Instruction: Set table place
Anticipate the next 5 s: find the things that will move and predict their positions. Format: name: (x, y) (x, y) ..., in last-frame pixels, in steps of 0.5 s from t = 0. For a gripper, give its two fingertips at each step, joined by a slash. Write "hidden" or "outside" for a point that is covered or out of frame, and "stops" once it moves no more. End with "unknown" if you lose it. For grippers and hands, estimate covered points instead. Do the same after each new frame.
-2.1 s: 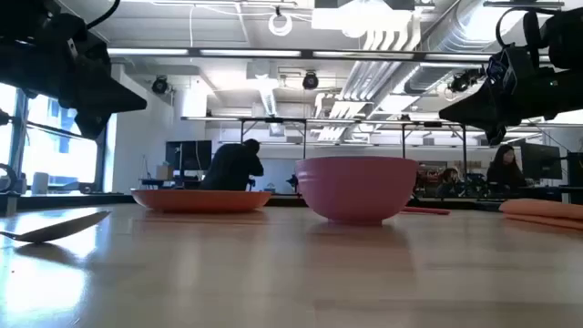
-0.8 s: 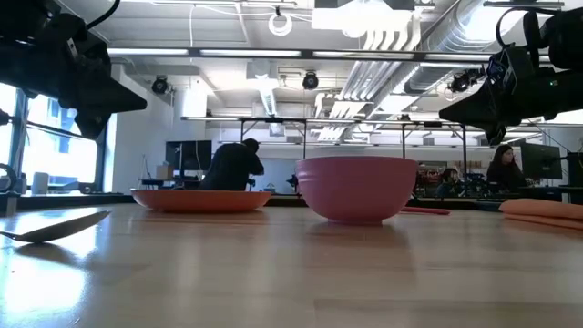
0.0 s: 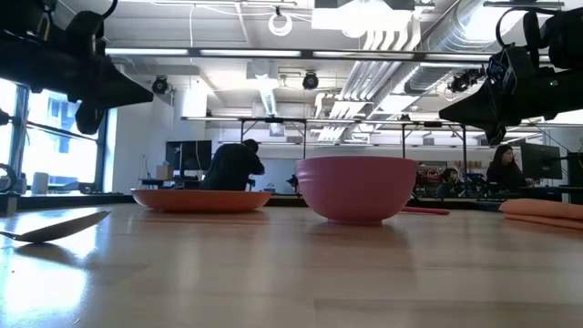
orange plate: (201, 200) (201, 200) (201, 200) (201, 200) (201, 200) (201, 200) (205, 200) (216, 201) (208, 202) stops
robot's left gripper: (158, 99)/(158, 99) (164, 68)/(164, 68) (184, 84)/(184, 84) (167, 69)/(171, 68) (168, 133)/(183, 132) (178, 186)/(192, 187) (180, 192)/(188, 193) (185, 192)/(186, 192) stops
robot's right gripper: (438, 118)/(438, 118) (438, 88)/(438, 88) (419, 51)/(419, 51) (388, 37)/(388, 37) (393, 43)/(393, 43) (394, 45)/(394, 45) (395, 45)/(395, 45) (395, 45)/(395, 45) (391, 49)/(391, 49) (361, 134)/(361, 134) (370, 193)/(370, 193)

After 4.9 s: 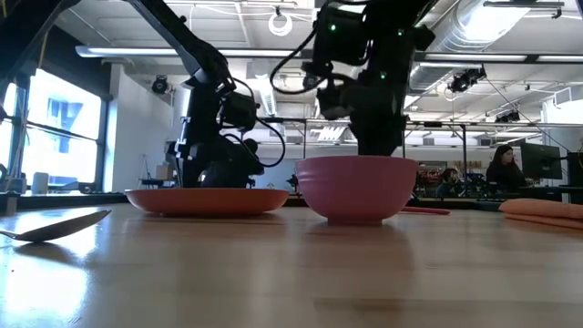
orange plate: (207, 202) (207, 202) (211, 203) (234, 205) (256, 207) (268, 209) (261, 209) stops
pink bowl: (356, 190) (383, 186) (415, 190) (419, 190) (422, 190) (424, 190) (424, 190) (424, 190) (400, 166) (376, 142) (347, 128)
robot's left gripper: (186, 192)/(186, 192) (187, 192)/(187, 192) (189, 193)/(189, 193) (195, 193)/(195, 193) (226, 197)/(226, 197) (227, 196)/(229, 196) (250, 138)/(262, 138) (238, 86)/(250, 86) (225, 84)/(237, 85) (277, 72)/(291, 64) (293, 98)/(307, 89)
robot's right gripper: (364, 187)/(364, 187) (432, 188)/(432, 188) (467, 163)/(467, 163) (438, 109)/(438, 109) (445, 60)/(445, 60) (443, 59)/(443, 59) (445, 88)/(452, 91) (448, 176)/(460, 182) (424, 149)/(424, 149) (386, 94)/(386, 94) (365, 115)/(365, 115)

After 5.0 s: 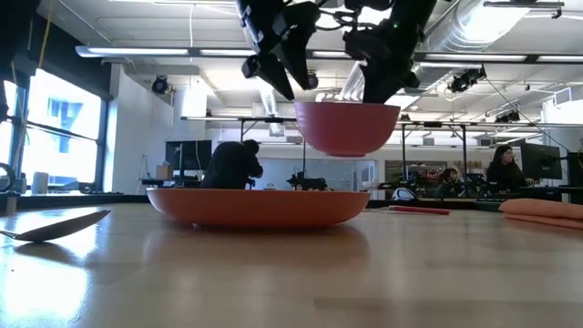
pink bowl: (347, 128) (333, 108) (311, 115) (285, 139) (259, 163) (267, 169) (264, 173) (261, 176) stops
robot's left gripper: (293, 98)/(307, 89) (301, 108)/(313, 102) (296, 105)/(297, 105) (264, 122)/(264, 122) (256, 174)/(256, 174) (267, 173)/(267, 173) (265, 177)/(265, 177) (251, 171)/(258, 168) (209, 66)/(222, 62) (148, 33)/(162, 29) (144, 35)/(158, 31)
robot's right gripper: (365, 115)/(365, 115) (353, 95)/(353, 95) (347, 79)/(350, 82) (387, 19)/(394, 26) (399, 18)/(405, 25) (399, 18)/(406, 25) (398, 18)/(405, 25) (398, 18)/(405, 25) (372, 77)/(376, 80) (345, 153)/(345, 153) (341, 197)/(341, 197)

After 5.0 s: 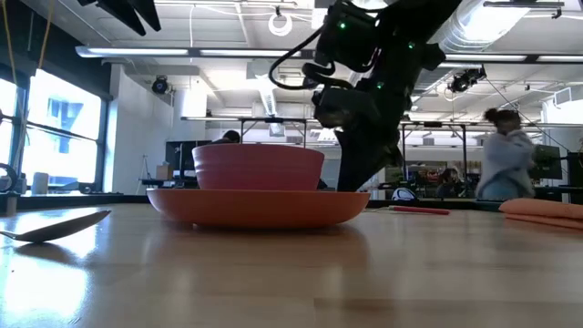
orange plate: (258, 209) (282, 209) (323, 209) stops
pink bowl: (258, 179) (281, 179) (322, 179) stops
fork with red handle: (400, 209) (400, 209) (400, 209) (400, 209) (400, 209) (400, 209) (400, 206) (401, 195) (403, 183) (438, 99) (492, 158)
robot's left gripper: (144, 35)/(158, 31) (143, 35)/(157, 32) (143, 35)/(157, 32) (146, 37)/(160, 34) (153, 46)/(168, 44) (155, 46)/(169, 44) (155, 47)/(170, 44) (155, 47)/(170, 44) (155, 47)/(170, 44) (157, 44)/(171, 43) (166, 42)/(178, 40)
robot's right gripper: (341, 197)/(341, 197) (359, 205)/(359, 205) (391, 212)/(391, 212) (385, 138)/(385, 138) (419, 124)/(422, 126) (421, 164)/(426, 165) (412, 207)/(414, 207) (407, 222)/(408, 221) (403, 187)/(403, 187) (438, 105)/(438, 105) (481, 161)/(482, 162)

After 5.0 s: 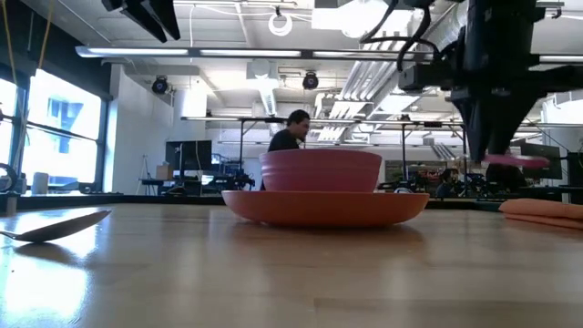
fork with red handle: (492, 158) (481, 210) (484, 220) stops
robot's left gripper: (166, 42)/(178, 40) (166, 42)/(178, 40) (166, 42)/(178, 40) (165, 42)/(178, 40) (166, 42)/(177, 40) (166, 42)/(177, 40) (155, 48)/(164, 47) (131, 81)/(129, 73) (25, 129)/outside (10, 147)/outside outside
robot's right gripper: (481, 161)/(482, 162) (474, 218)/(475, 218) (472, 224)/(479, 225) (450, 214)/(465, 215) (449, 210)/(464, 212) (454, 211)/(470, 213) (445, 178)/(459, 182) (464, 120)/(475, 125) (480, 114)/(489, 119) stops

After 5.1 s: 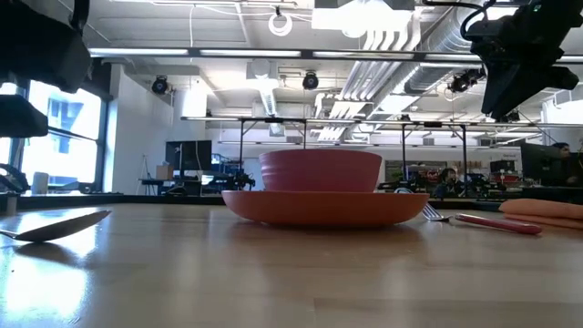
spoon with grey handle: (46, 229) (46, 229) (56, 216) (71, 195) (71, 220) (71, 220) (72, 220) (78, 210) (84, 219) stops
robot's left gripper: outside outside outside (49, 178)/(49, 177) (62, 181)/(62, 180) (31, 226)/(21, 230) (22, 245)/(20, 251) (42, 220)/(43, 220) (72, 178)/(72, 177) (141, 194)/(151, 191) (133, 227)/(154, 227)
robot's right gripper: (484, 115)/(492, 119) (484, 115)/(492, 119) (481, 114)/(489, 118) (478, 113)/(487, 117) (476, 109)/(484, 113) (476, 108)/(484, 113) (475, 108)/(483, 113) (475, 108)/(483, 113) (473, 105)/(481, 110) stops

